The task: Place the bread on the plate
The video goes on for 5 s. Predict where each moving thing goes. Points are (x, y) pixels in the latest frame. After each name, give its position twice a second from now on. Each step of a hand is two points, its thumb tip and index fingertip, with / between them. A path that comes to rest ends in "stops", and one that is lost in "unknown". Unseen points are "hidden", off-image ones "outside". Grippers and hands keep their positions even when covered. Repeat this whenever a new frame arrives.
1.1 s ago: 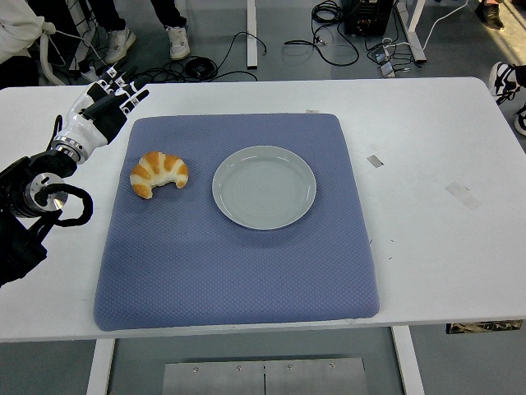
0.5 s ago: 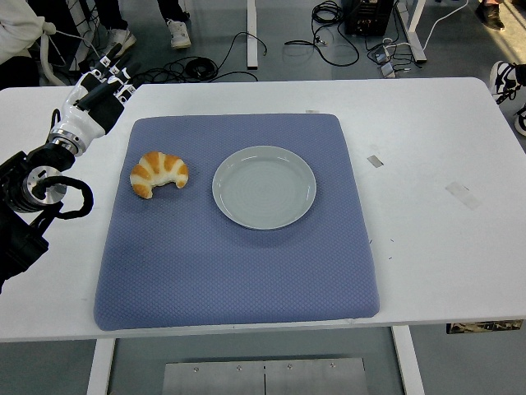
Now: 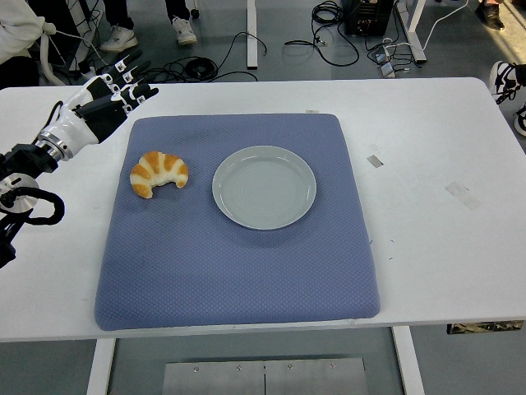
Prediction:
croissant bread: (159, 172) (159, 172) (159, 172) (159, 172) (159, 172) (159, 172) (159, 172) (159, 172) (156, 163) (175, 151) (221, 155)
black and white robot hand: (157, 91)/(141, 52) (152, 101)/(152, 56) (166, 133)/(183, 79) (157, 163)/(181, 109) (143, 186)/(167, 133) (154, 194)/(175, 142) (157, 196)/(176, 144) (163, 193)/(181, 152) (165, 175)/(180, 149) (185, 161)/(198, 137) (231, 166)/(245, 143)

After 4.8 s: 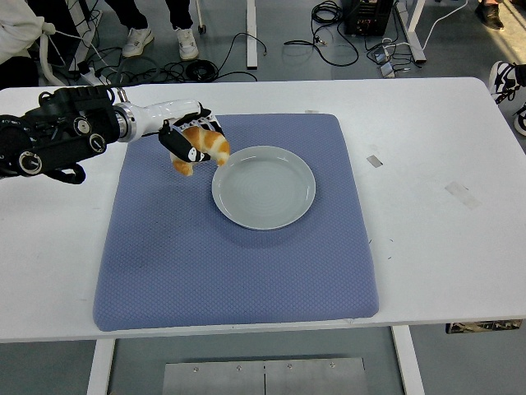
croissant bread: (199, 148) (251, 165) (256, 172) (256, 178) stops
black and white robot hand: (210, 158)/(223, 135) (259, 176)/(276, 153) (264, 183)/(280, 160) (265, 189)/(280, 165) (265, 196)/(289, 149) (270, 166)/(289, 105) (255, 117)/(257, 53) (249, 90)/(240, 29) (227, 72)/(212, 22) (185, 56)/(163, 22) (160, 51)/(135, 28)

